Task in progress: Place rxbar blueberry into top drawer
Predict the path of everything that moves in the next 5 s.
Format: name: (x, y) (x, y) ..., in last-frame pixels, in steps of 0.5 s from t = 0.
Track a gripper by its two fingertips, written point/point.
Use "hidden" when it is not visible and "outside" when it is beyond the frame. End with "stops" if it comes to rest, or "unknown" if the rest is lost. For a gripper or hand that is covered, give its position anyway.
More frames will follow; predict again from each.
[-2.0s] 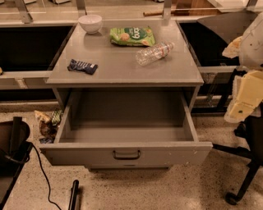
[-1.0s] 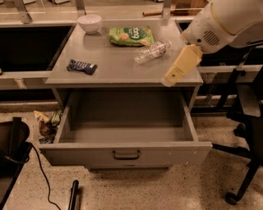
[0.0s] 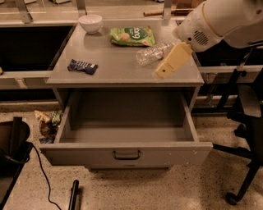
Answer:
robot gripper: (157, 77)/(173, 33) (135, 66)/(151, 27) (113, 59)/(131, 24) (103, 60)/(122, 28) (97, 60)/(117, 30) (85, 63)/(107, 37) (77, 67)/(100, 43) (73, 71)/(95, 49) (73, 73)/(93, 52) (74, 73)/(91, 56) (76, 71)/(85, 63)

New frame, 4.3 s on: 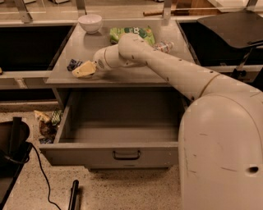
dark blue rxbar snack bar: (83, 67) (82, 67) (84, 64) (88, 56) (95, 44) (94, 49) (93, 53) (92, 75) (94, 83) (101, 102) (104, 113)
robot gripper: (74, 74)/(92, 54) (76, 71)/(87, 61) (79, 67)/(87, 60) (84, 59)/(91, 53) (91, 48)/(100, 40) (90, 53)/(100, 44) (90, 58)/(99, 49) (88, 80)/(98, 69) (90, 88)/(100, 77) (97, 107)/(107, 97) (101, 117)/(110, 108)

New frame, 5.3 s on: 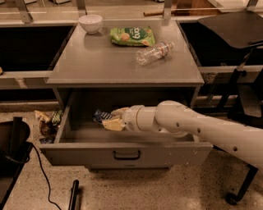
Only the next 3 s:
dark blue rxbar snack bar: (106, 118) (109, 119) (112, 120) (116, 120) (119, 121) (122, 120) (125, 119)
robot gripper: (103, 122)/(111, 114) (106, 123)/(114, 115) (109, 123)/(117, 116) (112, 123)/(120, 116) (115, 124)/(123, 117) (118, 123)/(126, 116) (121, 121)/(128, 115)

